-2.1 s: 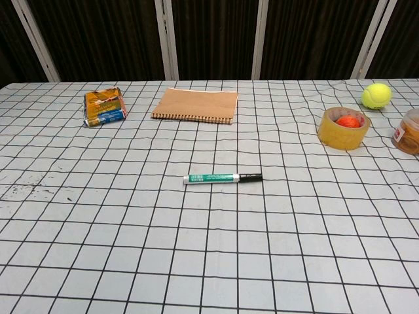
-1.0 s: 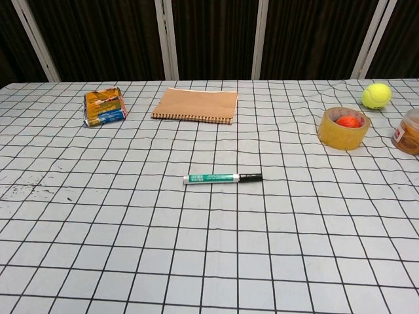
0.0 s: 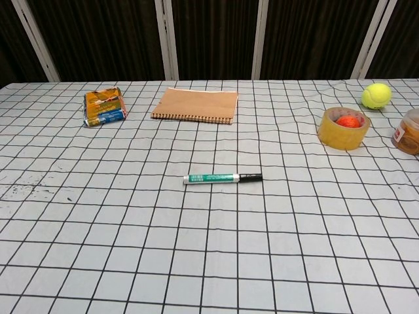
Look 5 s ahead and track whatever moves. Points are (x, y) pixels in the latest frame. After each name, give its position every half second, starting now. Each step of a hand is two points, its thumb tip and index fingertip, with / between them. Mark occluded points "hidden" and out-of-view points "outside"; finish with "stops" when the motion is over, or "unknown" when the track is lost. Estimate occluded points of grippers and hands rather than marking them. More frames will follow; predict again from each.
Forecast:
left robot hand: outside (3, 6)/(8, 0) (150, 17)/(156, 0) (191, 76)/(195, 56) (191, 126)/(199, 109) (196, 159)/(203, 139) (210, 181)/(215, 161) (216, 187)/(221, 169) (211, 188)/(215, 171) (205, 189)/(209, 173) (205, 189)/(208, 173)

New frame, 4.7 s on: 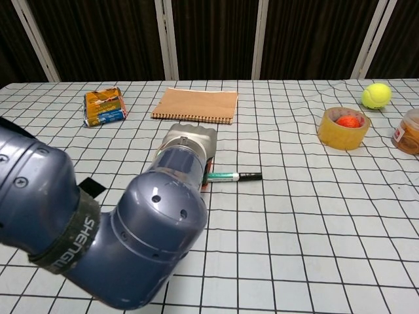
green and white marker: (217, 177) (218, 178) (221, 177) (233, 162) (250, 138) (265, 134) (273, 137) (278, 139) (277, 141) (275, 142) (274, 143)
black marker cap: (251, 177) (252, 180) (255, 180) (268, 162) (287, 138) (305, 134) (312, 137) (318, 139) (317, 142) (315, 143) (314, 144)
left robot hand: (204, 188)/(208, 173) (205, 189)/(209, 173) (208, 188)/(212, 172) (217, 174)/(222, 158) (235, 149)/(239, 134) (250, 146)/(254, 130) (257, 149)/(260, 133) (262, 151)/(265, 134) (260, 153)/(264, 136) (258, 154)/(262, 137) (257, 154)/(261, 138)
right robot hand: outside outside outside outside outside (357, 148)/(337, 104) (324, 145)/(311, 112) (316, 147)/(307, 121) (314, 148)/(311, 130) (314, 149)/(313, 135) (314, 151)/(315, 139)

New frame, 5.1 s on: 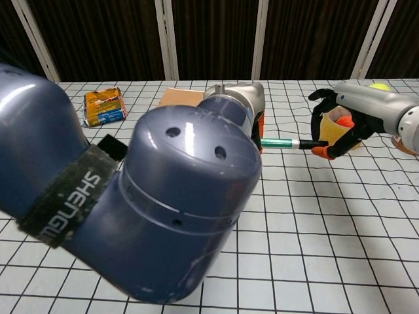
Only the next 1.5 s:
green and white marker: (274, 143) (263, 142) (232, 152) (237, 160)
black marker cap: (314, 145) (328, 143) (350, 164) (367, 160)
left robot hand: (257, 154)/(261, 138) (243, 154)/(248, 137) (215, 153)/(223, 134) (212, 136)/(223, 88)
right robot hand: (314, 151)/(316, 139) (329, 149)/(331, 137) (363, 160)/(350, 134) (376, 147)/(367, 96)

